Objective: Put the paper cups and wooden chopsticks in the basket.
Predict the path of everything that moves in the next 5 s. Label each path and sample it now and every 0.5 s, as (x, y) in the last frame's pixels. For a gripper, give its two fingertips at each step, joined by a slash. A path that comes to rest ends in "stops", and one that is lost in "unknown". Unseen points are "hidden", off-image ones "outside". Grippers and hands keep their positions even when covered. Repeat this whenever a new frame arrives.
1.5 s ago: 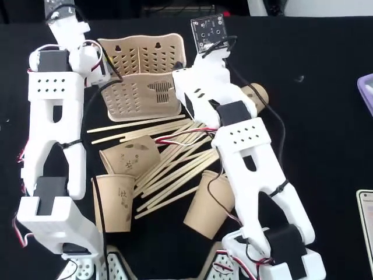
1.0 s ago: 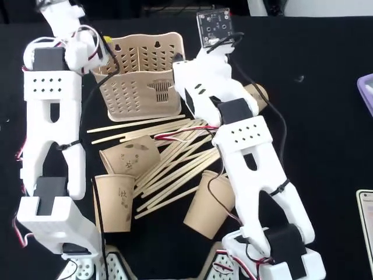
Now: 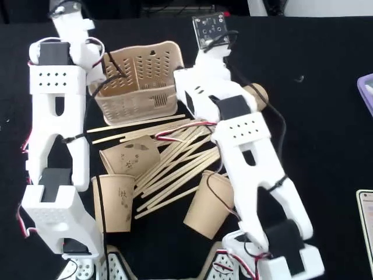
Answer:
beige plastic basket: (138, 83) (144, 84) (150, 85) (156, 85) (152, 82) stops
brown paper cup: (241, 107) (241, 107) (241, 107) (241, 107) (241, 107) (241, 107) (241, 107) (241, 107) (244, 105) (241, 83) (214, 63)
wooden chopstick: (136, 124) (138, 127) (139, 131) stops
left gripper: (99, 63)/(92, 64) (108, 60)/(100, 62) (117, 57)/(107, 61) (119, 55)/(112, 60) (121, 44)/(105, 51) (107, 27)/(78, 32) (76, 56)/(47, 62) (79, 121)/(52, 127) (87, 140)/(62, 147) (88, 142)/(64, 149) (89, 143)/(65, 150)
right gripper: (178, 66)/(188, 65) (185, 66)/(194, 65) (191, 65)/(200, 65) (198, 63)/(207, 63) (203, 58)/(214, 60) (224, 50)/(239, 52) (238, 84)/(252, 82) (228, 117)/(240, 110) (246, 111)/(256, 106) (258, 77)/(268, 76) (235, 55)/(245, 54)

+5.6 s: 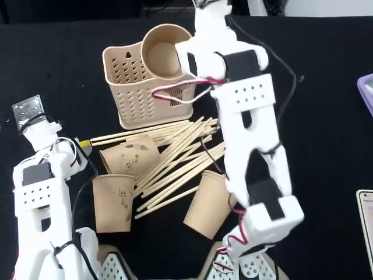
brown paper cup: (167, 52) (168, 54) (170, 57) (172, 65) stops
brown paper cup: (213, 204) (213, 204) (213, 204) (213, 204) (213, 204) (213, 204) (212, 206) (209, 213) (222, 153) (229, 67) (206, 26)
right gripper: (188, 49)/(197, 47) (188, 49)/(198, 47) (189, 49)/(198, 47) (189, 50)/(200, 49) (196, 88)/(208, 84) (205, 134)/(217, 128) (212, 169)/(221, 161) (214, 187)/(218, 177) (220, 144)/(222, 135) (229, 80)/(228, 72) (207, 44)/(206, 36)

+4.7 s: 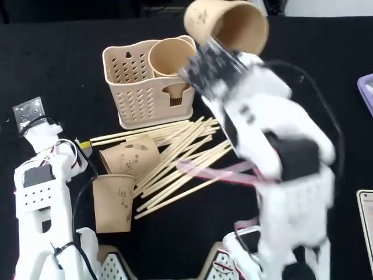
brown paper cup: (226, 27) (193, 26) (197, 24) (191, 27) (185, 37) (181, 48) (174, 59) stops
left gripper: (89, 143)/(65, 150) (89, 143)/(65, 150) (89, 143)/(65, 150) (89, 143)/(65, 150) (89, 143)/(65, 150) (89, 143)/(65, 150) (89, 143)/(65, 150) (89, 143)/(65, 150) (102, 157)/(76, 152) (112, 157)/(86, 153) (118, 155)/(91, 153)
right gripper: (234, 51)/(231, 44) (189, 38)/(189, 30) (192, 36)/(192, 28) (185, 38)/(185, 30) (180, 47)/(180, 38) (182, 54)/(184, 44) (185, 58)/(189, 47) (176, 120)/(183, 109) (206, 159)/(215, 149) (214, 166)/(225, 159) (214, 169)/(227, 162)

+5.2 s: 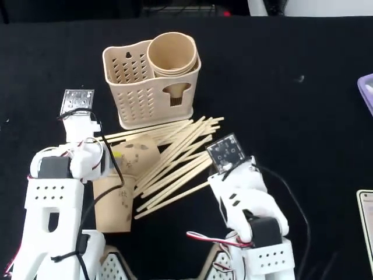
brown paper cup: (114, 203) (114, 203) (118, 205) (121, 208) (125, 212) (131, 200) (141, 175) (145, 118) (142, 46) (152, 23) (168, 33)
brown paper cup: (130, 157) (131, 157) (132, 157) (133, 154) (135, 152) (134, 144) (132, 136) stops
left gripper: (118, 155)/(91, 153) (112, 174)/(97, 160) (124, 194)/(115, 176) (122, 194)/(117, 179) (121, 195)/(119, 182) (121, 185)/(122, 175) (126, 169)/(125, 158) (123, 124)/(118, 114) (118, 66)/(111, 56) (136, 48)/(132, 37) (152, 51)/(149, 40)
right gripper: (214, 169)/(227, 163) (214, 170)/(227, 164) (214, 170)/(227, 164) (214, 170)/(227, 164) (214, 170)/(227, 164) (214, 170)/(227, 164) (224, 162)/(236, 158) (239, 148)/(249, 148) stops

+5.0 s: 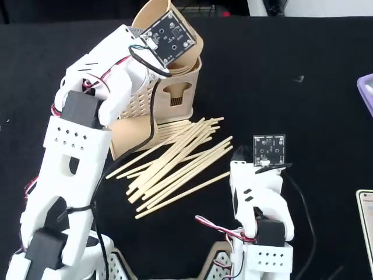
brown paper cup: (168, 33) (157, 30) (162, 36) (173, 54) stops
left gripper: (152, 51)/(149, 40) (142, 47)/(140, 35) (148, 54)/(146, 41) (157, 56)/(152, 41) (169, 45)/(149, 40) (170, 61)/(149, 51) (152, 87)/(129, 79) (134, 113)/(108, 107) (118, 134)/(91, 130) (114, 133)/(86, 131) (113, 133)/(85, 132)

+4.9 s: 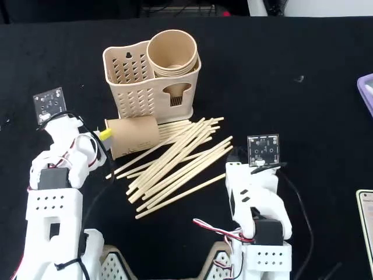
brown paper cup: (132, 136) (132, 136) (132, 135) (96, 121) (61, 106) (96, 75) (132, 43) (149, 40) (143, 42) (135, 45) (127, 48)
left gripper: (110, 132)/(82, 132) (125, 139)/(97, 134) (141, 146)/(112, 135) (110, 134)/(86, 127) (78, 123)/(61, 118) (110, 93)/(93, 86) (141, 64)/(125, 55) (156, 63)/(141, 51) (159, 77)/(139, 52) (157, 71)/(133, 47) (152, 52)/(125, 38)

